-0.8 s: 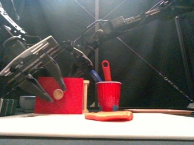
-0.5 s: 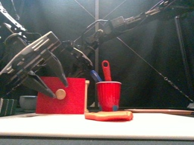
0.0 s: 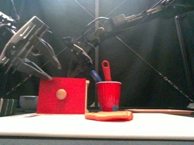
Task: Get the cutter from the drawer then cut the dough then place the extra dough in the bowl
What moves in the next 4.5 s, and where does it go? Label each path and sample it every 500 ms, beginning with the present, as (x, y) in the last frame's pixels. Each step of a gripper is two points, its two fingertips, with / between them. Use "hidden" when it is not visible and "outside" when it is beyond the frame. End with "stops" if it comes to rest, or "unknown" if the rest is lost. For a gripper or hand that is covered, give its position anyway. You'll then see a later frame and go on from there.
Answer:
round metal cutter with handle: hidden hidden hidden hidden hidden hidden hidden (71, 64) (97, 66) (133, 70)
robot's left gripper: (49, 79)/(62, 60) (49, 57)/(53, 37) (52, 57)/(52, 40) (52, 58)/(52, 41) (52, 60)/(52, 45) (51, 62)/(52, 46) (50, 63)/(51, 48) (50, 63)/(51, 48) (50, 63)/(51, 48) (52, 62)/(54, 48)
robot's right gripper: (67, 73)/(67, 73) (72, 50)/(72, 50) (72, 46)/(75, 52) (67, 65)/(71, 69) (66, 72)/(70, 76) (63, 80)/(67, 83) (64, 81)/(66, 83) (65, 59)/(67, 61) (97, 34)/(96, 39) (135, 53)/(132, 58)

